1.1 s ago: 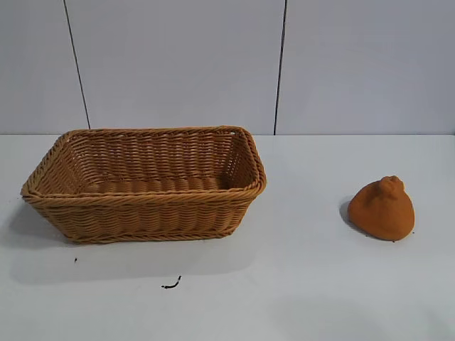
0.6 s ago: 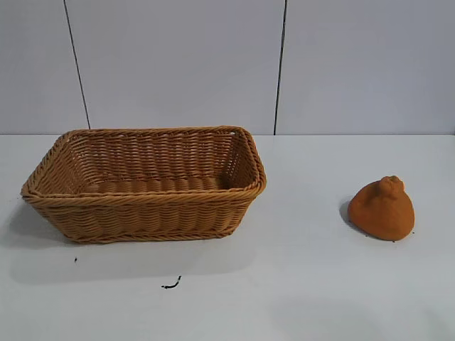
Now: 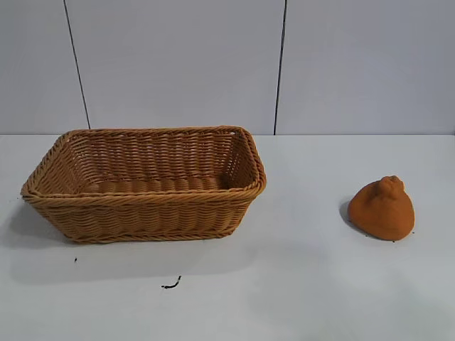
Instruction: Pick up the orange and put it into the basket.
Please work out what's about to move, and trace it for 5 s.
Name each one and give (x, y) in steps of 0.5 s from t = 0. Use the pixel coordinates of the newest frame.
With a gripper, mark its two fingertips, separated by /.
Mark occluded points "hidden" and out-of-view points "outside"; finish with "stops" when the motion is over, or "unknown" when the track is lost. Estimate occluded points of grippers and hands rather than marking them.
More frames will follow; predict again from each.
orange with knobby top: (382, 209) (382, 209) (382, 209) (382, 209) (387, 205) (389, 169) (355, 94) (273, 94) (170, 126) (171, 173) (171, 182)
black robot gripper: outside outside (408, 100)/(454, 109) (365, 177)/(432, 188) (367, 197)/(412, 196) (387, 166)/(410, 154) (351, 91)/(376, 78) (270, 90)/(293, 78) (168, 122)/(188, 112) (153, 158)/(203, 149) (217, 142)/(274, 136)

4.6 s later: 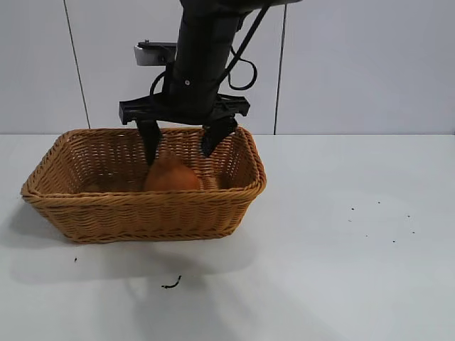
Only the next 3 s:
black robot gripper: (150, 165)/(206, 156) (234, 136)/(291, 131) (318, 107)/(375, 106) (384, 113)/(421, 114) (434, 119)/(454, 120) outside outside

